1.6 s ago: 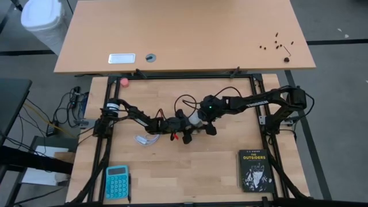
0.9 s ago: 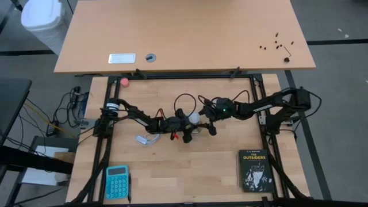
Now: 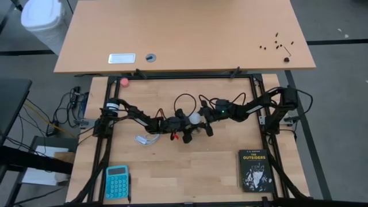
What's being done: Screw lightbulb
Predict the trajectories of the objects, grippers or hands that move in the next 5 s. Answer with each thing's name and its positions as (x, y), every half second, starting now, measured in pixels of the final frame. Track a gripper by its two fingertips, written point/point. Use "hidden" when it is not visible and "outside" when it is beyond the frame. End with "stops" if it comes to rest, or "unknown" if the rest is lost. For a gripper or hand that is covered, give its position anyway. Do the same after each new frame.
robot's right gripper: (192, 125)/(191, 118) (191, 123)/(192, 115) (191, 119)/(195, 112) (189, 121)/(191, 113) (192, 127)/(191, 116) (198, 129)/(193, 119) (197, 131)/(191, 121) (195, 132)/(189, 122) stops

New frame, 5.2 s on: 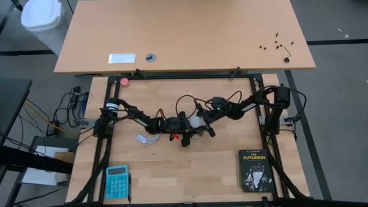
white lightbulb: (195, 123) (194, 120) (195, 115) (194, 115) (193, 115) (193, 117) (194, 120) (195, 123) stops
white lamp socket base: (195, 132) (194, 128) (193, 125) (193, 125) (193, 126) (195, 128) (195, 132) (195, 135) stops
robot's left gripper: (196, 126)/(198, 133) (195, 122)/(197, 128) (193, 119)/(197, 125) (194, 120)/(197, 126) (193, 119)/(196, 126) (195, 123)/(197, 130) (196, 127)/(197, 134) stops
robot's right gripper: (192, 130)/(189, 123) (189, 126)/(189, 120) (190, 118)/(192, 114) (188, 124)/(190, 116) (193, 128)/(193, 117) (200, 125)/(199, 115) (206, 128)/(205, 119) (200, 129)/(196, 120) (197, 132)/(192, 124) (195, 132)/(190, 124) (194, 132)/(191, 127)

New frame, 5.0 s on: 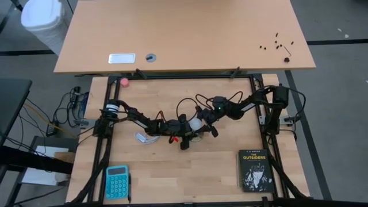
robot's right gripper: (194, 132)/(191, 127) (193, 131)/(191, 126) (191, 128)/(191, 123) (190, 130)/(191, 123) (196, 132)/(196, 120) (194, 129)/(193, 118) (194, 127)/(194, 117) (194, 127)/(193, 117) (193, 131)/(191, 122) (194, 133)/(191, 124) (194, 130)/(194, 121)

